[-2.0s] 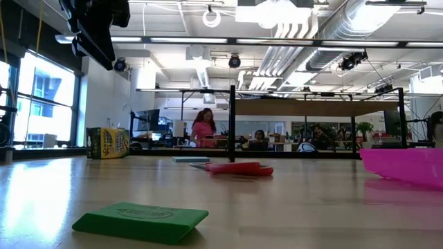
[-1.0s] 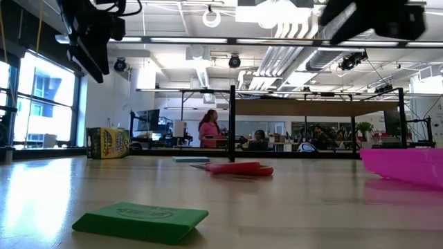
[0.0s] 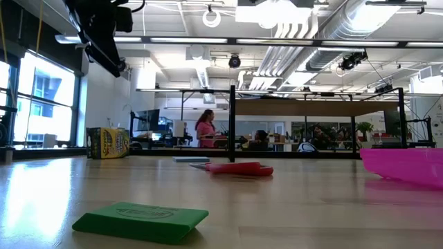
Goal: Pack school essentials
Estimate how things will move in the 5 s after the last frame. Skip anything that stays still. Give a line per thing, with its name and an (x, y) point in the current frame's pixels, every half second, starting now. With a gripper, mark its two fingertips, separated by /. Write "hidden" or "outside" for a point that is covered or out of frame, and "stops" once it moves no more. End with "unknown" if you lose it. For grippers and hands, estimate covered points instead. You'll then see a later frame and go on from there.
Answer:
robot's left gripper: (119, 76)/(119, 65) (137, 71)/(135, 60) (161, 69)/(161, 57) (179, 55)/(179, 42) (161, 43)/(156, 29) (153, 44)/(147, 29) (127, 53)/(126, 36) (108, 55)/(105, 40) (106, 52)/(103, 37) (106, 52)/(104, 37) (108, 53)/(106, 40)
robot's right gripper: outside/(251, 1) (260, 25)/(271, 34) (262, 26)/(272, 34) (258, 24)/(269, 33) outside outside outside (170, 18)/(188, 51) outside/(166, 47) (115, 160)/(167, 164) outside/(181, 224)

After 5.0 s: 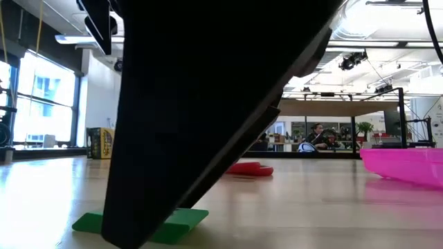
green eraser: (141, 221) (143, 218) (143, 218) (143, 217) (143, 217) (199, 215) (378, 99) hidden hidden hidden hidden
robot's right gripper: outside/(181, 224) outside outside outside outside (226, 226)/(227, 222) (397, 101)/(392, 102) outside outside outside outside

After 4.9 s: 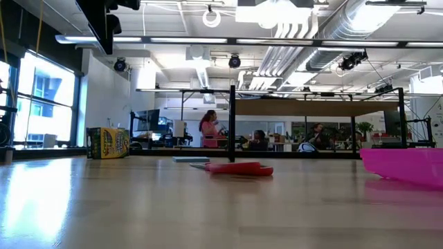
robot's left gripper: (110, 53)/(103, 40) (112, 53)/(103, 40) (123, 55)/(116, 48) (121, 73)/(128, 69) (133, 93)/(145, 90) (173, 89)/(181, 81) (178, 101)/(184, 94) (185, 116)/(191, 111) (190, 115)/(196, 110) (191, 129)/(196, 125) (188, 138)/(194, 137)
robot's right gripper: outside outside outside outside/(260, 1) outside/(272, 2) (270, 2)/(276, 5) outside/(276, 4) stops

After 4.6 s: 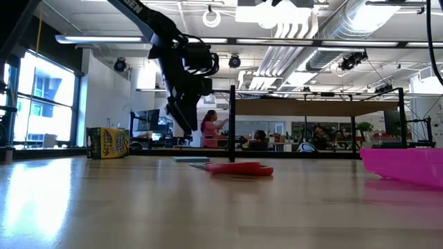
blue sticky note pad: (191, 159) (191, 159) (191, 159) (191, 159) (191, 158) (190, 155) (186, 141) (199, 110) (226, 60) (251, 24) (252, 24)
robot's left gripper: (190, 134)/(195, 130) (188, 139)/(195, 137) (187, 150)/(193, 149) (186, 157)/(192, 159) (187, 160)/(192, 163) (184, 163)/(189, 164) (181, 149)/(183, 148) (199, 123)/(198, 116) (234, 77)/(231, 57) (259, 39)/(261, 9) (259, 41)/(262, 14)

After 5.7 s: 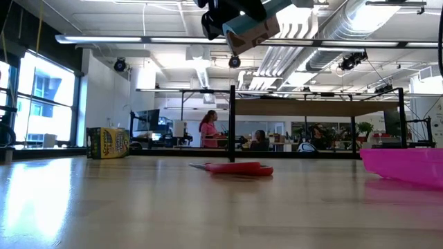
blue sticky note pad: (255, 24) (255, 24) (255, 25) (260, 24) (268, 18) (270, 17) (270, 19) (271, 19) (272, 20) (277, 20) (291, 23)
robot's left gripper: (257, 45)/(264, 23) (257, 45)/(264, 23) (257, 46)/(264, 24) (257, 47)/(266, 28) (268, 38)/(280, 16) (272, 33)/(286, 12) (274, 31)/(288, 8) (274, 32)/(288, 6) (277, 29)/(290, 4) (271, 38)/(290, 13) (275, 33)/(290, 2)
robot's right gripper: outside outside outside outside/(293, 2) outside/(288, 11) outside/(286, 5) outside (287, 3)/(288, 4) (289, 3)/(289, 3) (292, 6)/(293, 7) (304, 18)/(304, 18)

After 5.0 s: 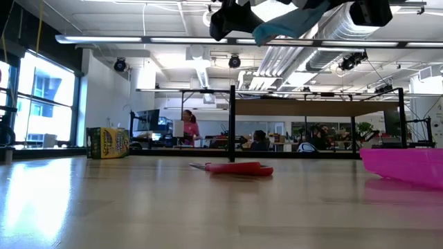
blue sticky note pad: (291, 23) (307, 19) (373, 9) (439, 0) hidden hidden hidden hidden hidden hidden hidden
robot's left gripper: (275, 33)/(290, 2) (274, 33)/(288, 1) (271, 34)/(285, 2) (273, 28)/outside (273, 27)/outside (273, 27)/outside (273, 27)/outside (273, 27)/outside (267, 38)/(279, 5) (265, 43)/(277, 12) (245, 59)/(255, 36)
robot's right gripper: (304, 18)/(304, 18) (318, 14)/(319, 15) (369, 3)/(369, 4) outside outside outside outside outside outside outside outside

